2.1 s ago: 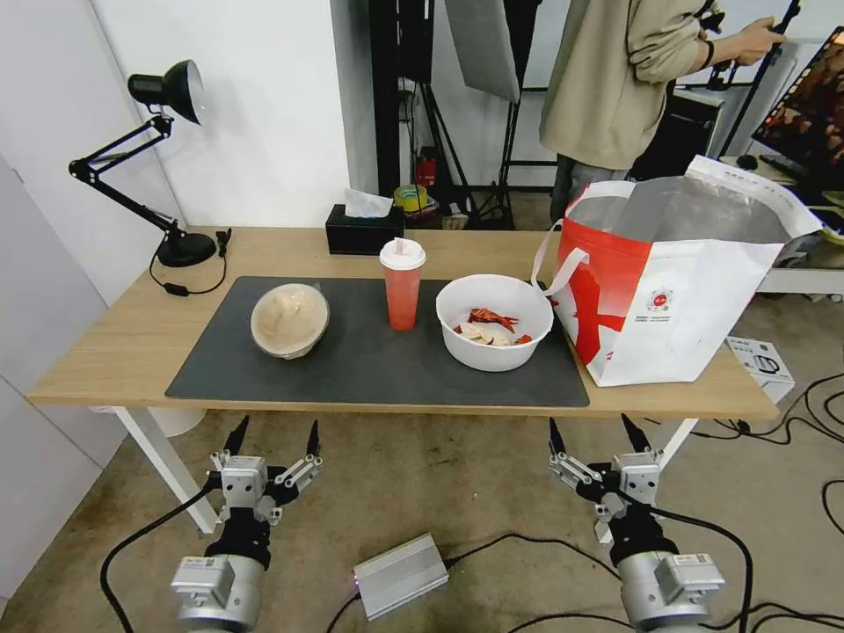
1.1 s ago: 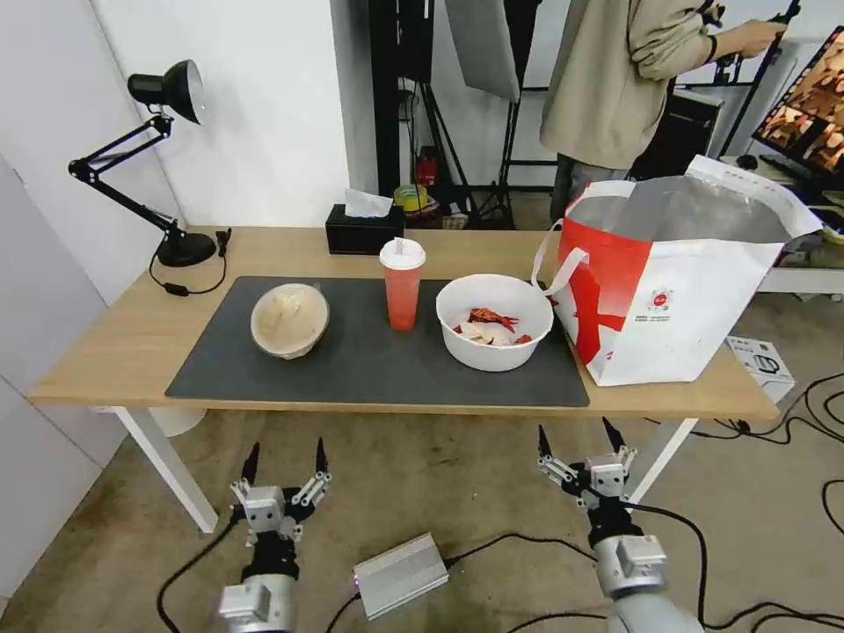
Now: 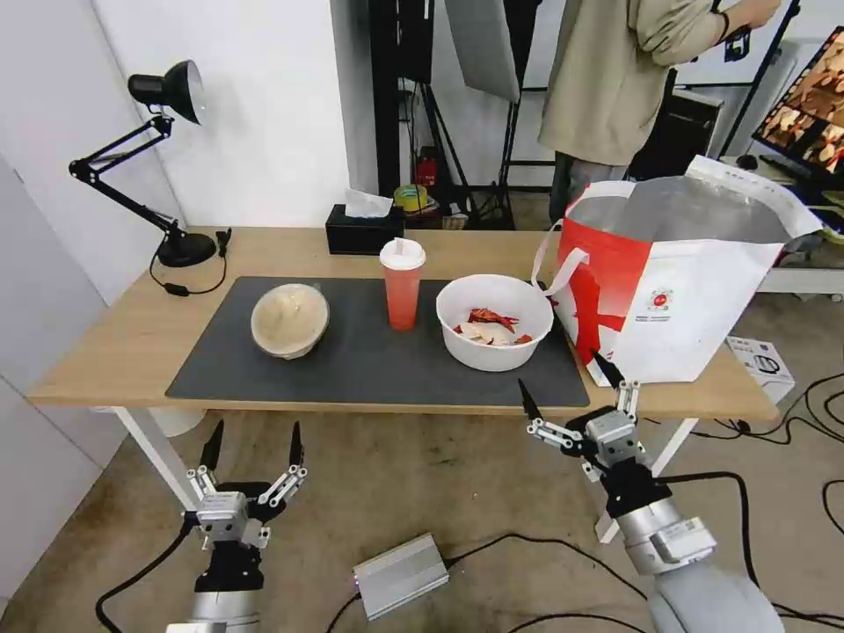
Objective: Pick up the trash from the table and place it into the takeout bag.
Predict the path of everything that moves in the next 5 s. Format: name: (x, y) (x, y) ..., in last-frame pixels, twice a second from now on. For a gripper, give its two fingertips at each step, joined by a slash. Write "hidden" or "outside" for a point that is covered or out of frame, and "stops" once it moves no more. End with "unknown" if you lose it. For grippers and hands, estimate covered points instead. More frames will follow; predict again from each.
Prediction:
robot's left gripper: (220, 427)/(298, 426) (227, 426)/(305, 427) (232, 428)/(308, 429) (235, 432)/(310, 433) (232, 420)/(306, 422) (237, 427)/(311, 426) (242, 429)/(315, 429) (245, 434)/(317, 434) (246, 437)/(318, 437) stops
robot's right gripper: (594, 352)/(522, 382) (577, 323)/(513, 364) (561, 304)/(507, 347) (537, 309)/(493, 354) (528, 316)/(490, 363) (530, 306)/(497, 352) (517, 313)/(487, 358) (509, 330)/(482, 375) (514, 330)/(485, 373) (508, 326)/(480, 367) (504, 328)/(481, 362)

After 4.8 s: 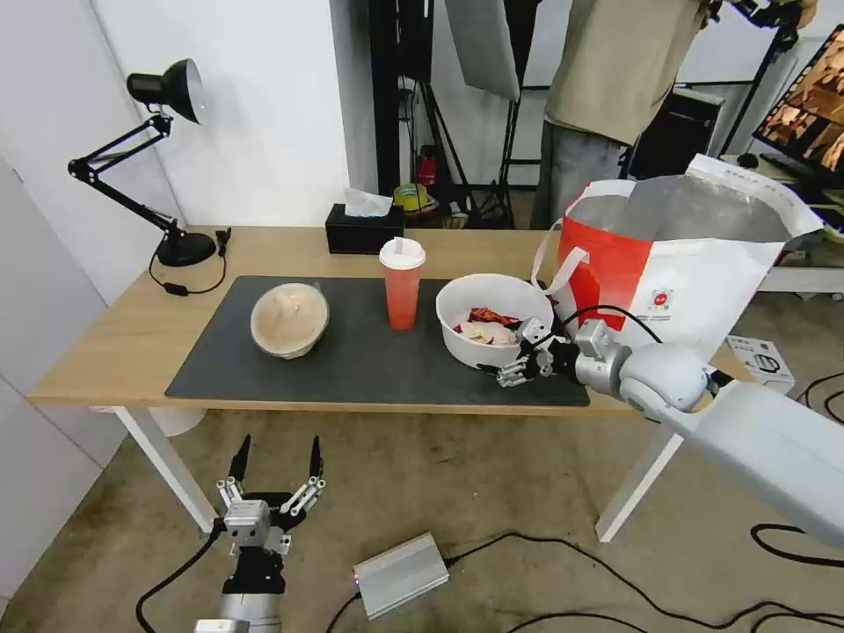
white plastic bowl with food scraps: (494, 322) (504, 316) (522, 313) (519, 311) (516, 309) (494, 308) (473, 307) (457, 299) (459, 266) (461, 232) (516, 182)
red and white takeout bag: (670, 270) (670, 270) (683, 269) stops
robot's right gripper: (507, 326)/(479, 366) (498, 335)/(484, 354) (489, 344)/(489, 345) (487, 341)/(487, 341) (476, 336)/(476, 336) (456, 340)/(456, 340) (435, 343)/(435, 343) (415, 345)/(415, 345) (393, 325)/(392, 325) (398, 286)/(398, 286) (465, 220)/(465, 220)

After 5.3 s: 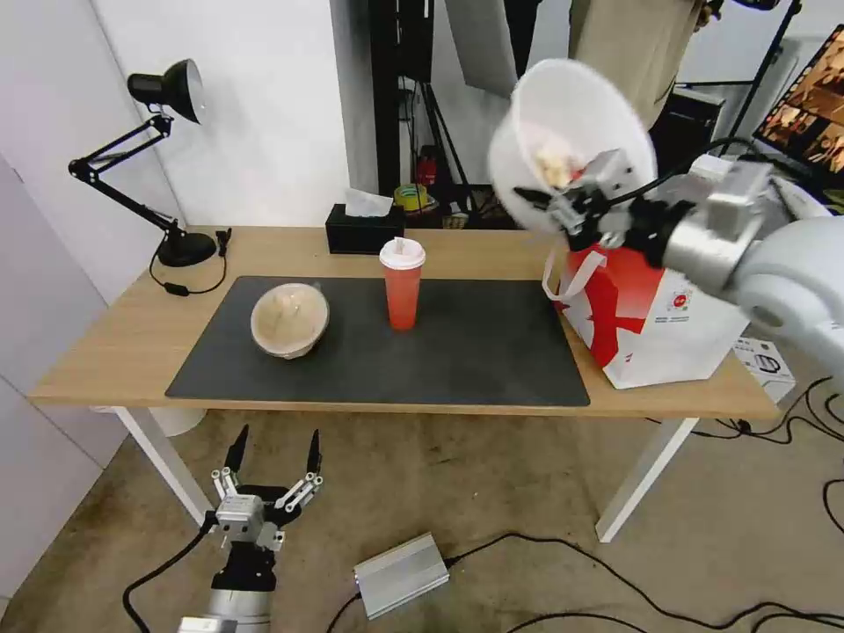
white plastic bowl with food scraps: (571, 145) (662, 107) (720, 104) (725, 111) (709, 134) (700, 156) (699, 167) (698, 172) (676, 198) (653, 237) hidden
robot's left gripper: (245, 431)/(318, 435) (255, 430)/(326, 436) stops
robot's right gripper: (520, 188)/(520, 188) (605, 145)/(605, 145) (653, 138)/(653, 138) (652, 138)/(652, 138) (643, 165)/(642, 165) (638, 181)/(638, 181) (638, 194)/(638, 194) (641, 192)/(640, 192) (647, 181)/(630, 194) (666, 170)/(620, 204) (673, 160)/(619, 200)

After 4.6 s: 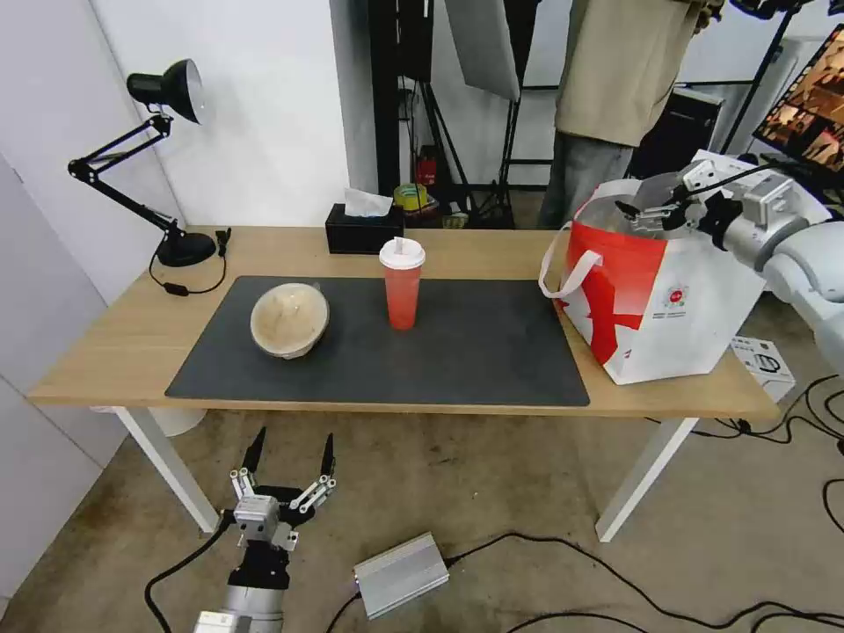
robot's left gripper: (262, 433)/(332, 438) (258, 430)/(329, 436) (251, 425)/(323, 431) (244, 409)/(320, 418) (245, 382)/(323, 393) (251, 363)/(328, 376) (258, 365)/(332, 378) (253, 370)/(328, 381) (248, 372)/(323, 382) stops
robot's right gripper: (671, 164)/(618, 202) (676, 158)/(622, 198) (690, 143)/(630, 186) (683, 143)/(618, 189) (658, 173)/(591, 213) (633, 198)/(564, 234) (613, 245)/(546, 278) (613, 276)/(541, 303) (605, 309)/(533, 337) (592, 336)/(522, 364) (583, 358)/(515, 387)

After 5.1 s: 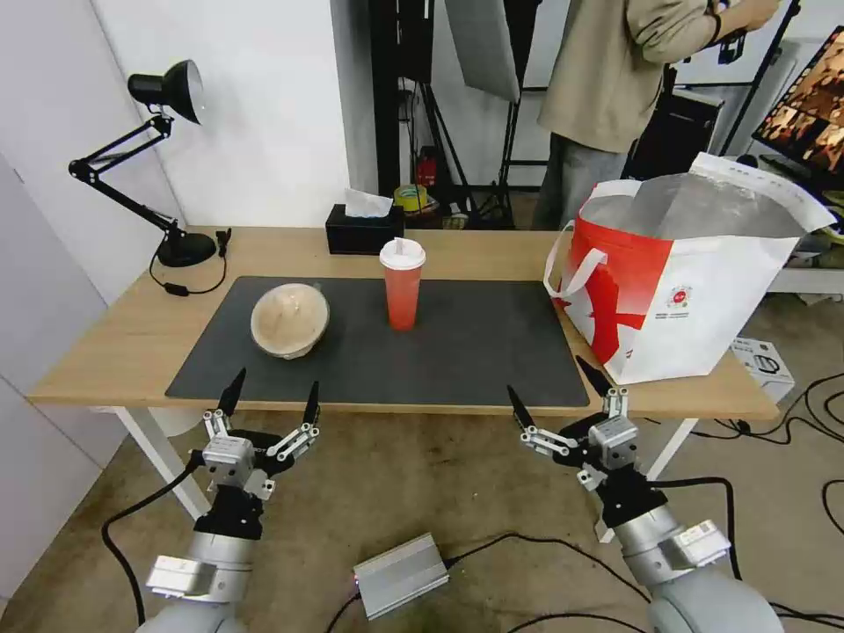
robot's left gripper: (242, 375)/(317, 386) (239, 383)/(315, 392) (241, 389)/(318, 397) (238, 396)/(315, 403) (233, 400)/(309, 407) (231, 401)/(307, 407) (227, 405)/(303, 410) (227, 400)/(302, 405) stops
robot's right gripper: (580, 360)/(512, 389) (565, 356)/(499, 386) (549, 333)/(487, 361) (518, 313)/(464, 341) (479, 296)/(431, 320) (463, 298)/(417, 322) (444, 302)/(400, 326) (436, 298)/(393, 321) (433, 291)/(390, 312) stops

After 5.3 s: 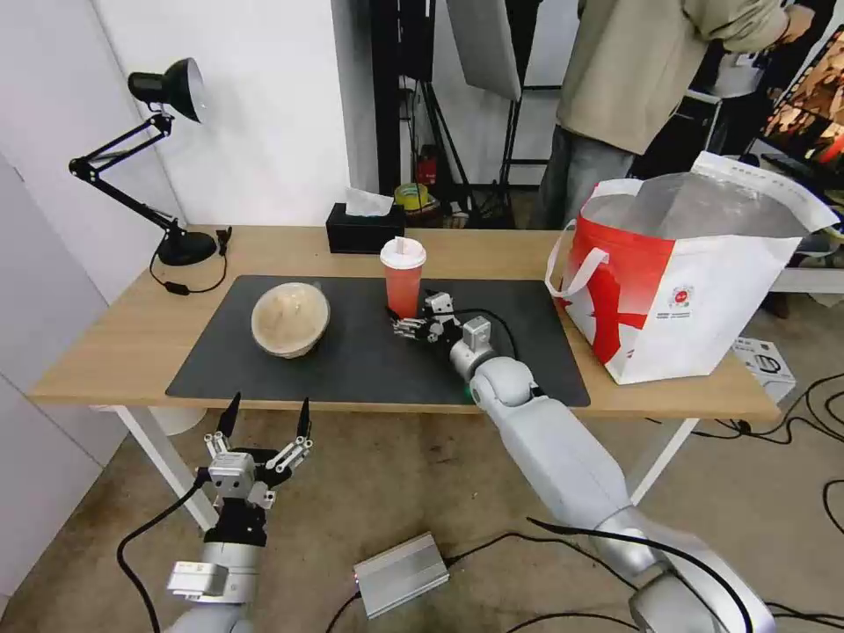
red cup with white lid: (402, 282) (402, 282) (402, 282) (403, 275) (404, 267) (405, 258) (424, 197) (457, 140) (546, 100) (634, 61) (667, 76)
robot's left gripper: (236, 400)/(307, 404) (238, 399)/(308, 403) (237, 400)/(307, 404) (236, 400)/(307, 403) (236, 402)/(307, 405) (240, 399)/(310, 403) (239, 395)/(309, 399) (237, 389)/(309, 394) (237, 386)/(311, 392) (245, 383)/(319, 392) (246, 381)/(321, 392)
robot's right gripper: (431, 293)/(391, 310) (422, 290)/(383, 306) (418, 290)/(378, 306) (407, 296)/(387, 304) (397, 296)/(393, 297) (400, 275)/(398, 276) (407, 227)/(405, 228) (439, 165)/(437, 167) (519, 110)/(516, 112) (602, 99)/(598, 101) (647, 113)/(644, 117)

